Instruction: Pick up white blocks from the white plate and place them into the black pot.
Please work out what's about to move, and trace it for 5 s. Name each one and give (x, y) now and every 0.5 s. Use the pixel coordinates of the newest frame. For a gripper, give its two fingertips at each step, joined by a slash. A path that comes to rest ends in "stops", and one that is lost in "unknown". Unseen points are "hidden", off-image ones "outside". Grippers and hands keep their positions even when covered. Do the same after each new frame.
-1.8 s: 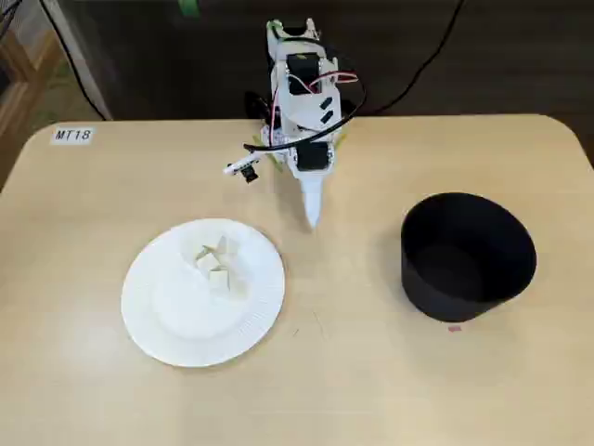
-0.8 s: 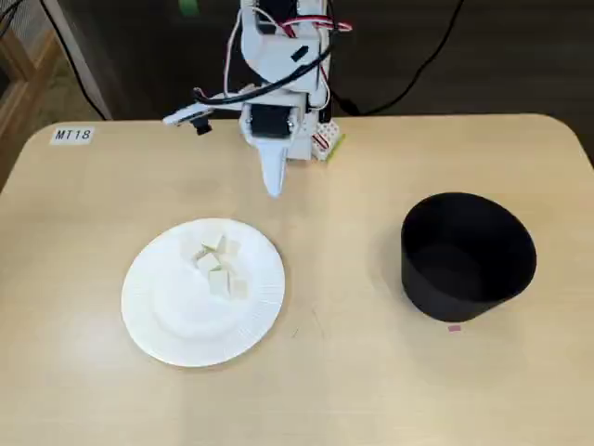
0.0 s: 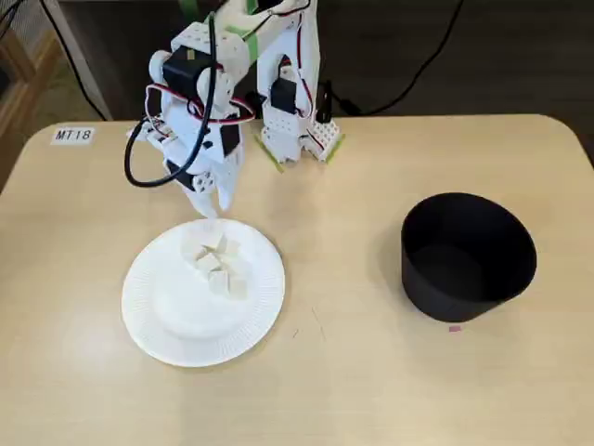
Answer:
white block: (208, 265) (208, 265) (209, 264) (227, 262) (283, 267) (446, 234) (464, 225) (478, 273) (481, 281) stops
white robot gripper: (213, 218)/(226, 210) (199, 249)/(224, 234) (193, 270)/(223, 252) (219, 270)/(237, 255) (276, 279)/(293, 255) (462, 239)/(446, 239) (482, 231)/(462, 234) (463, 218)/(448, 218) (340, 235)/(338, 232) (250, 259)/(257, 253) (227, 258)/(235, 253)

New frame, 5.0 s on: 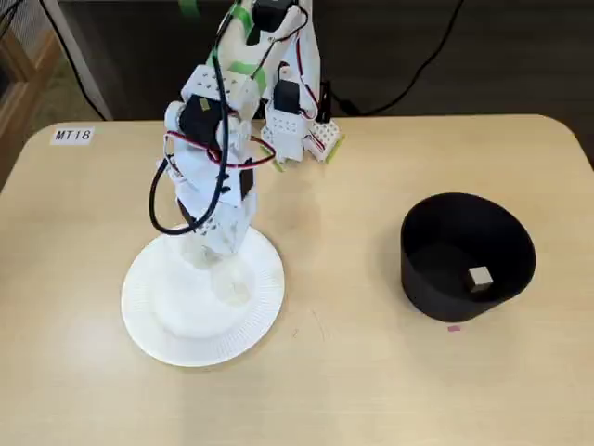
white block: (222, 284) (222, 284) (222, 286) (217, 296) (290, 272) (417, 222) (473, 219) (444, 257) (422, 274) stops
white robot gripper: (228, 257)/(235, 253) (206, 274)/(235, 259) (200, 290)/(236, 273) (203, 302)/(232, 290) (289, 275)/(300, 268) (432, 223)/(417, 219) (505, 207)/(470, 205) (460, 219)/(439, 217) (316, 223)/(316, 220) (227, 223)/(233, 220) (206, 228)/(212, 229)

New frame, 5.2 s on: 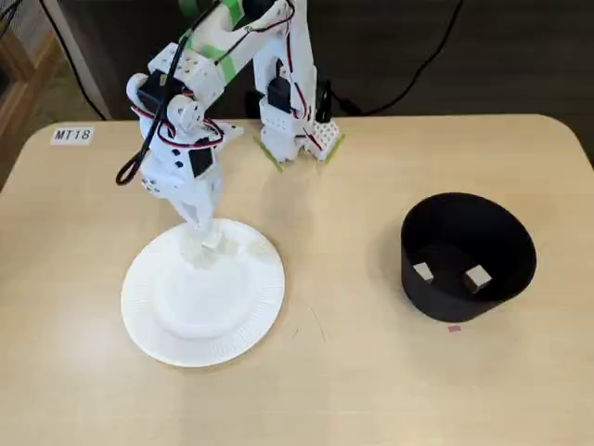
white block: (193, 252) (193, 252) (193, 252) (193, 252) (193, 252) (191, 257) (178, 269) (229, 282) (413, 255) (488, 212) (470, 220)
white robot gripper: (200, 231)/(205, 233) (189, 236)/(201, 240) (174, 247)/(190, 251) (186, 241)/(199, 245) (190, 245)/(204, 249) (188, 251)/(204, 256) (174, 264)/(191, 271) (226, 283)/(237, 282) (421, 265)/(406, 252) (509, 215)/(476, 211) (491, 222)/(461, 219)

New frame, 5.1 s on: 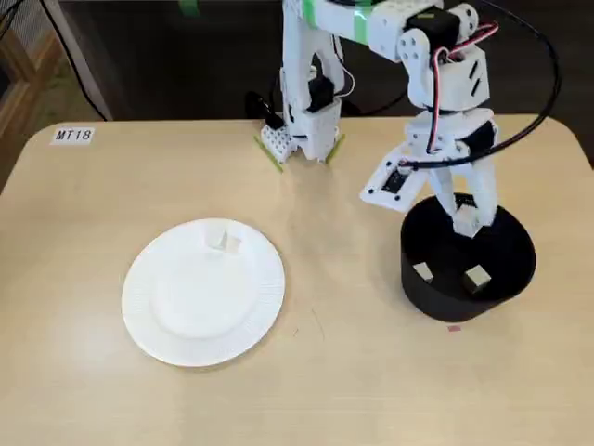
white block: (467, 221) (442, 278) stops
white block: (216, 240) (216, 240) (216, 240) (216, 240) (229, 240) (291, 239) (354, 238) (404, 244) (435, 263) (465, 281) (478, 289)
white robot gripper: (487, 224)/(459, 221) (383, 219)/(378, 216) (241, 203)/(243, 199) (216, 221)/(223, 211) (218, 260)/(232, 228) (286, 255)/(291, 230) (354, 250)/(350, 231) (407, 245)/(392, 233) (436, 238)/(411, 234) (465, 232)/(429, 235) (439, 211)/(408, 216)

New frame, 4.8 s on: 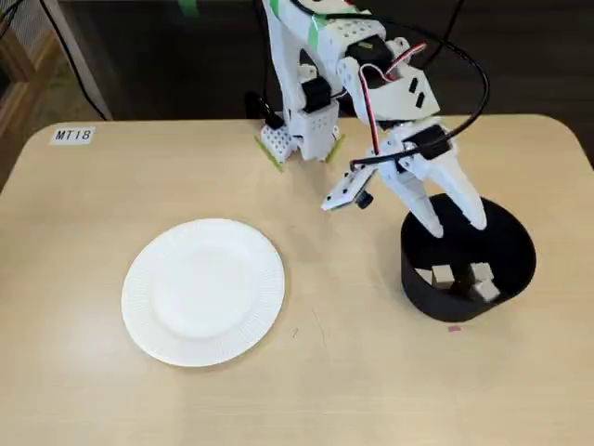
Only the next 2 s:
white block: (484, 292) (470, 286) (465, 283) stops
white robot gripper: (483, 228)/(440, 236) (374, 186)/(360, 186) (313, 200)/(313, 197) (306, 220)/(306, 216) (310, 222)/(310, 218)

